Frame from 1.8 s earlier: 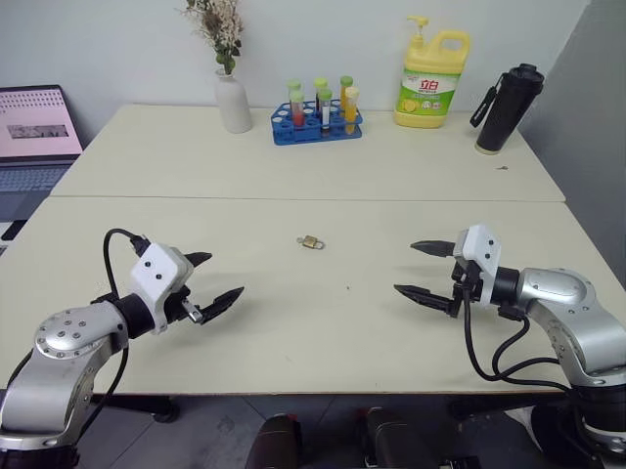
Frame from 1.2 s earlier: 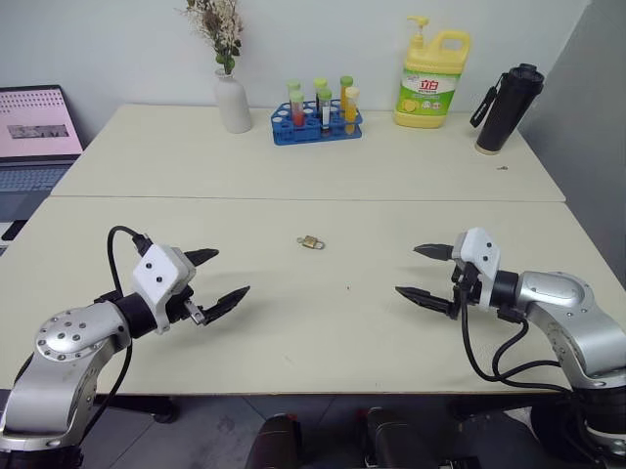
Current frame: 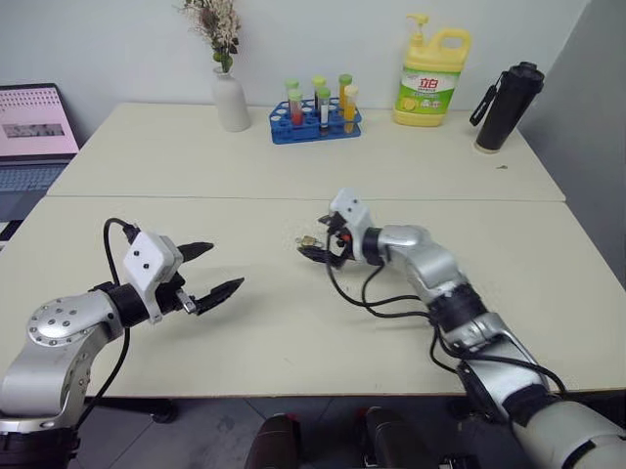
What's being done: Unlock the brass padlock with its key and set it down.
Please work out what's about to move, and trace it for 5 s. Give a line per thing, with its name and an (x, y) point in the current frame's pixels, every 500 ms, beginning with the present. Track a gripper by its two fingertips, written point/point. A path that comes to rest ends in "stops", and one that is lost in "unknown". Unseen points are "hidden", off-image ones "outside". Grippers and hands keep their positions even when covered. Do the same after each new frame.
brass padlock: (311, 242) (310, 242) (307, 242) (335, 241) (362, 240) (378, 238) stops
small metal key: (299, 240) (298, 240) (296, 240) (321, 239) (345, 238) (360, 236) stops
left gripper: (214, 245)/(245, 278) (225, 257)/(252, 291) (230, 252)/(256, 287) (260, 245)/(283, 281) (289, 238)/(310, 274) (318, 229)/(335, 265) (335, 231)/(346, 254) (353, 232)/(356, 243) (363, 233)/(363, 236) stops
right gripper: (318, 220)/(296, 248) (311, 233)/(293, 258) (306, 237)/(298, 247) (332, 234)/(326, 247) (357, 231)/(354, 247) (374, 227)/(371, 246) (373, 226)/(370, 245) stops

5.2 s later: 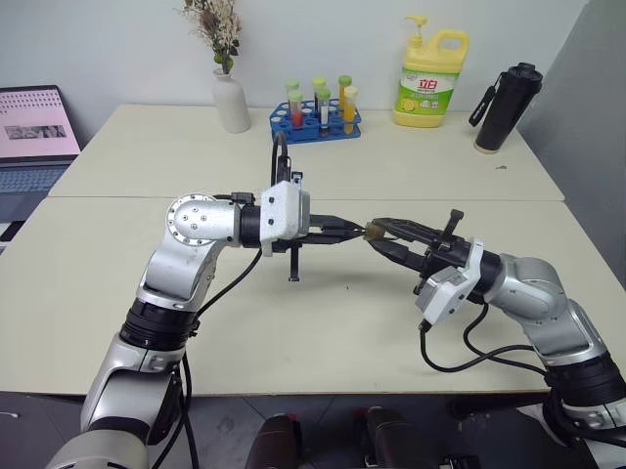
brass padlock: (379, 233) (378, 229) (377, 228) (377, 227) (374, 225) (372, 225) (371, 234) (370, 248) (368, 253) (364, 254) (359, 274)
left gripper: (365, 229)/(365, 233) (347, 210)/(357, 246) (357, 213)/(365, 241) (367, 216)/(373, 236) (372, 219)/(377, 231) (369, 218)/(374, 230) (369, 229)/(373, 240) (370, 242)/(374, 254) (368, 245)/(371, 258) (363, 244)/(368, 256) (356, 265)/(362, 273)
right gripper: (372, 221)/(368, 240) (371, 217)/(366, 236) (371, 216)/(366, 238) (371, 214)/(367, 239) (380, 202)/(369, 238) (395, 230)/(384, 265) (380, 239)/(380, 243) (380, 242)/(380, 246) (379, 250)/(379, 255) (385, 260)/(384, 267) (391, 270)/(384, 306)

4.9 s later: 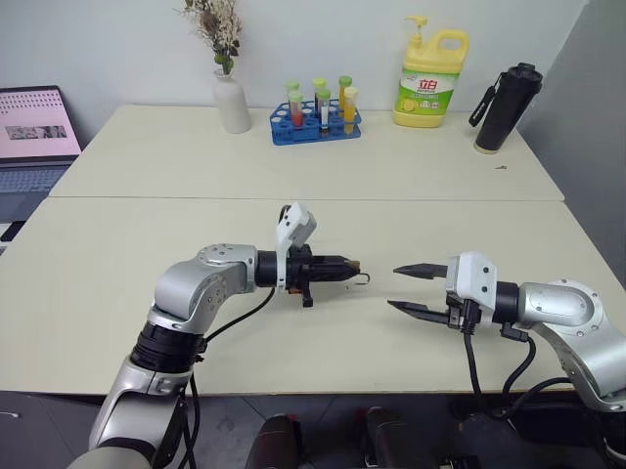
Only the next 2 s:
brass padlock: (357, 271) (364, 285) (363, 295) (355, 296) (350, 296)
left gripper: (354, 262)/(360, 271) (362, 277)/(368, 284) (358, 281)/(365, 290) (332, 253)/(344, 278) (295, 255)/(308, 297)
right gripper: (393, 271)/(387, 301) (386, 270)/(374, 320) (390, 275)/(378, 323) (399, 272)/(386, 319) (408, 270)/(394, 317)

